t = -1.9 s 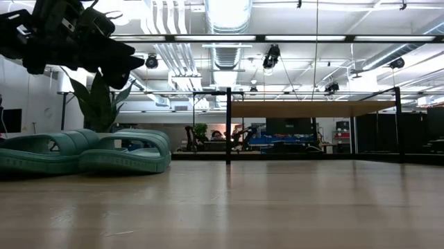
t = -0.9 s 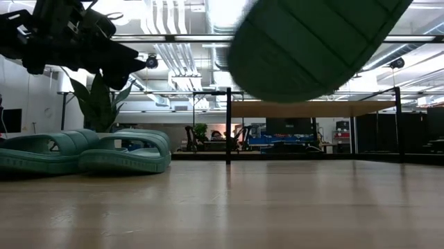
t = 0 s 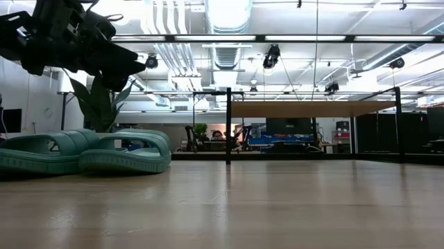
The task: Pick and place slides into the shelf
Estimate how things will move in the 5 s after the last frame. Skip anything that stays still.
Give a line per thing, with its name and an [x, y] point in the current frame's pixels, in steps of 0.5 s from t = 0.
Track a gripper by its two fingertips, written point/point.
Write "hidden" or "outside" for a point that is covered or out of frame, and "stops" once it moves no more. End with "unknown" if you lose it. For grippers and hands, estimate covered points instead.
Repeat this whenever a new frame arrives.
green slide sandal: hidden hidden hidden hidden [273, 23] [284, 39] [295, 56] [290, 60] [266, 41] [253, 21] [254, 16]
robot's left gripper: [144, 66]/[137, 58] [146, 58]/[139, 50] [146, 58]/[139, 50] [146, 57]/[139, 49] [147, 57]/[140, 49] [147, 57]/[140, 49] [147, 57]/[140, 49] [147, 56]/[140, 48] [155, 24]/[151, 27] [183, 26]/[178, 32] [199, 28]/[194, 29]
robot's right gripper: outside outside outside outside [294, 22]/[296, 19] [306, 31]/[307, 27] [323, 48]/[324, 44] [318, 61]/[319, 57] [298, 35]/[299, 34] [300, 6]/[299, 6] [302, 4]/[301, 4]

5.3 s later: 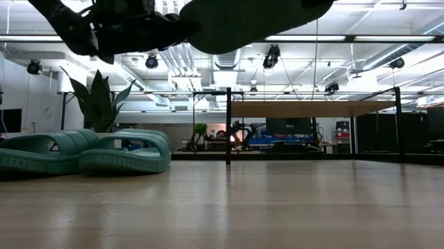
green slide sandal: [255, 15] [229, 7] [184, 3] [182, 4] [214, 10] [233, 12] [237, 13] [239, 14] stops
robot's left gripper: [203, 25]/[200, 25] [189, 6]/[189, 6] outside outside [161, 7]/[160, 7] [174, 12]/[173, 13] [180, 18]/[179, 18] [180, 18]/[179, 18] [181, 20]/[181, 20] stops
robot's right gripper: [302, 4]/[301, 4] outside outside outside outside outside outside outside outside outside outside

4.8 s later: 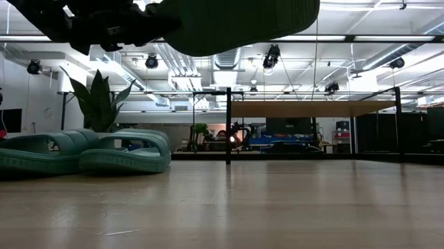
green slide sandal: [239, 19] [239, 17] [256, 9] [274, 1] [294, 27] [314, 52] [325, 69] [339, 80] [352, 82] stops
robot's left gripper: [180, 23]/[180, 23] [181, 21]/[180, 21] [179, 8]/[174, 8] [162, 0]/outside [165, 8]/[159, 5] [174, 22]/[168, 19] [172, 16]/[166, 13] [173, 21]/[168, 18] stops
robot's right gripper: outside [263, 17]/[259, 15] [268, 2]/[268, 2] outside [314, 32]/[316, 32] [316, 58]/[318, 57] [329, 77]/[331, 75] [343, 86]/[345, 83] [359, 89]/[360, 87] [355, 91]/[359, 86] [357, 95]/[362, 89]

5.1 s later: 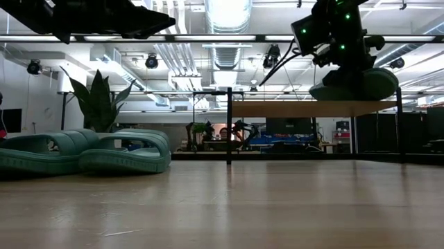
green slide sandal: [353, 86] [345, 82] [345, 91] [345, 91] [345, 91] [345, 91] [345, 91] [345, 91] [345, 91] [349, 89] [354, 88]
robot's right gripper: [357, 95]/[362, 90] [341, 88]/[351, 80] [334, 93]/[346, 86] [329, 83]/[338, 77] [328, 65]/[325, 57] [332, 74]/[329, 66] [329, 83]/[325, 75] [328, 85]/[326, 79] [329, 80]/[329, 80] [332, 77]/[332, 76] [335, 74]/[335, 74]

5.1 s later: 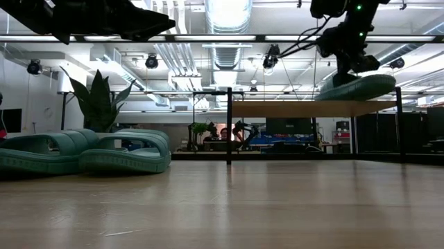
green slide sandal: [354, 88] [358, 86] [347, 87] [344, 88] [348, 90] [352, 92] stops
robot's left gripper: [174, 24]/[168, 20] [174, 24]/[168, 20] [174, 23]/[168, 20] [174, 22]/[168, 19] [170, 14]/[164, 9] [170, 14]/[164, 10] [170, 14]/[164, 10] [170, 14]/[164, 10] [170, 15]/[164, 11] [170, 21]/[164, 17] [168, 15]/[162, 10]
robot's right gripper: [339, 76]/[339, 76] [348, 77]/[348, 77] [334, 73]/[334, 73] [332, 81]/[332, 81] [334, 83]/[334, 83] [337, 85]/[337, 84] [339, 85]/[338, 85] [345, 87]/[341, 83] [327, 60]/[326, 60] outside/[291, 2] [288, 24]/[285, 28]

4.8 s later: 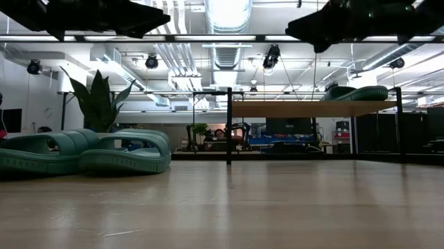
green slide sandal: [128, 153] [128, 153] [128, 153] [127, 153] [127, 153] [126, 154] [136, 126] [149, 92] [187, 31] [208, 13] [219, 11]
robot's left gripper: [169, 19]/[162, 15] [168, 33]/[162, 26] [158, 67]/[153, 57] [142, 119]/[131, 112] [132, 135]/[118, 127] [129, 136]/[122, 130] [129, 120]/[128, 120] [138, 71]/[138, 71] [174, 18]/[174, 18] [198, 2]/[198, 2] [212, 2]/[212, 2]
robot's right gripper: [288, 25]/[286, 30] [284, 32]/[281, 34] [283, 26]/[280, 28] [283, 28]/[280, 29] [283, 29]/[280, 30] [283, 29]/[280, 30] [283, 28]/[280, 29] [282, 18]/[279, 21] outside/[277, 2] outside outside/[271, 6]

